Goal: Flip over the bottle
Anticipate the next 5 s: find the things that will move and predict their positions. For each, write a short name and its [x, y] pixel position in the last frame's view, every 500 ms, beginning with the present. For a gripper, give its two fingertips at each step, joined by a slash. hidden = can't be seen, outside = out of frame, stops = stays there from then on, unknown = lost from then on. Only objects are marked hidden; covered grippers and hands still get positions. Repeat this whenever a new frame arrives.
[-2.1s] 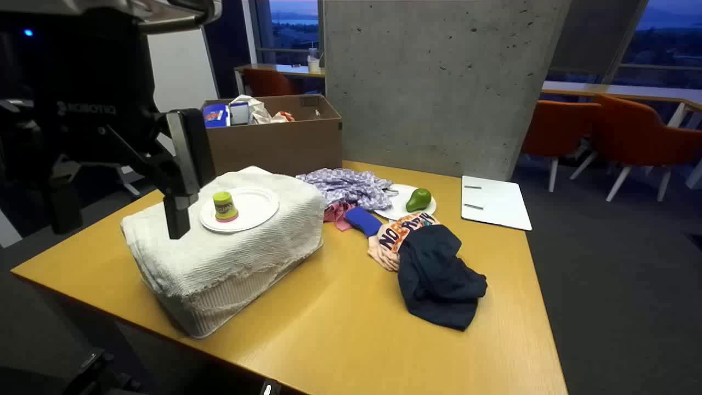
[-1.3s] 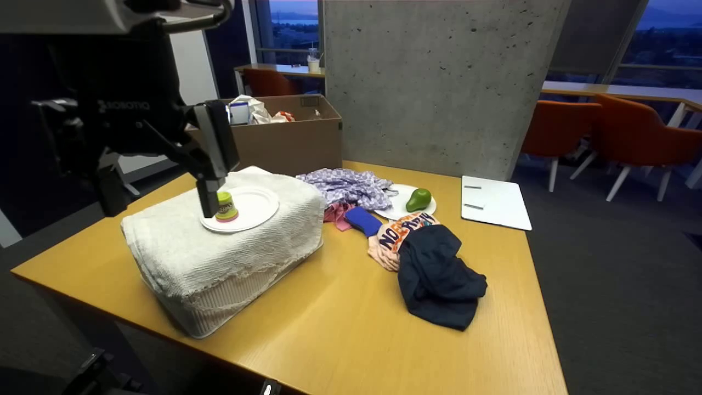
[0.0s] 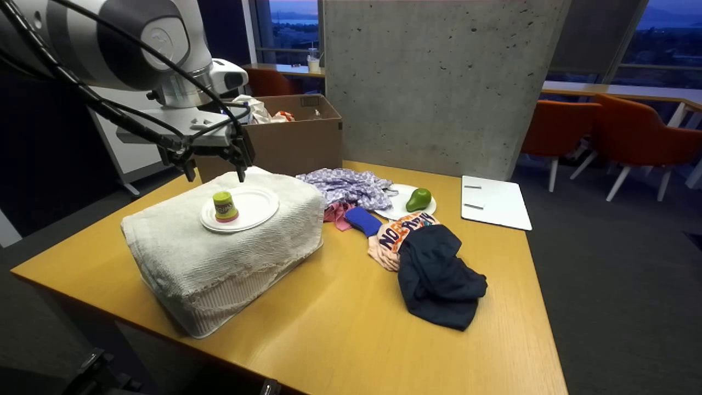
small yellow Play-Doh tub with pink lid: [225, 206] [225, 206] [225, 206] [225, 206] [230, 203] [245, 187] [259, 176] [259, 183] [249, 198] [240, 210] [231, 212]
gripper: [241, 180]/[195, 180] [250, 198]/[209, 197] [250, 201]/[212, 200] [235, 200]/[217, 200] [240, 195]/[223, 195] [262, 166]/[246, 169] [266, 165]/[252, 172] [263, 169]/[250, 178] [250, 188]/[237, 197] [247, 192]/[232, 202] [248, 180]/[218, 198]

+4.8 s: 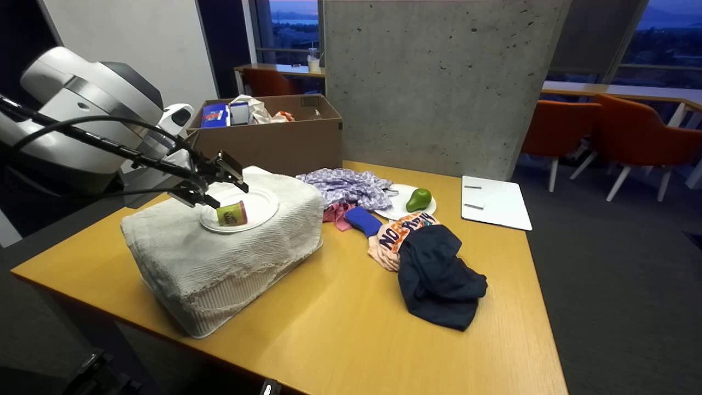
small yellow Play-Doh tub with pink lid: [231, 214] [229, 210] [225, 202] [224, 200] [224, 201] [223, 200] [223, 200] [223, 200] [224, 200] [229, 197] [246, 170]
gripper: [246, 189]/[221, 205] [262, 156]/[232, 172] [258, 143]/[224, 143] [231, 171]/[200, 158] [232, 198]/[202, 186] [237, 206]/[208, 194] [238, 209]/[209, 198] [240, 206]/[212, 196] [241, 204]/[217, 195] [239, 200]/[225, 196] [255, 171]/[242, 170]

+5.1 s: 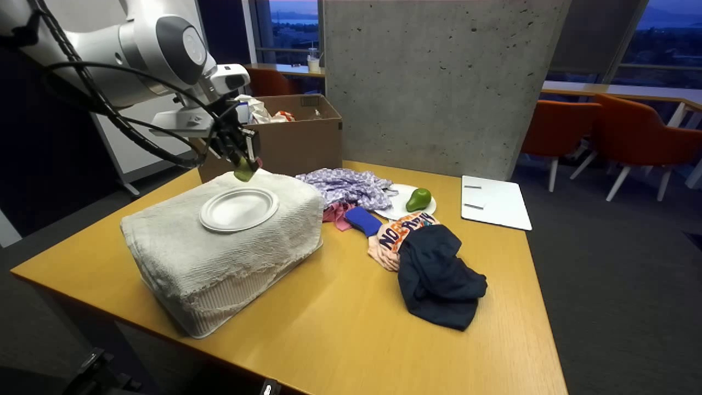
small yellow Play-Doh tub with pink lid: [248, 167] [237, 158] [242, 165] [248, 171] [253, 177] [253, 183] [249, 187] [245, 192] stops
gripper: [256, 169]/[242, 168] [244, 156]/[232, 159] [248, 163]/[238, 166] [243, 176]/[234, 180] [257, 179]/[249, 183] [261, 170]/[255, 173] [254, 174]/[248, 176] [253, 176]/[246, 178] [252, 175]/[240, 179] [265, 139]/[251, 143] [280, 90]/[256, 93]

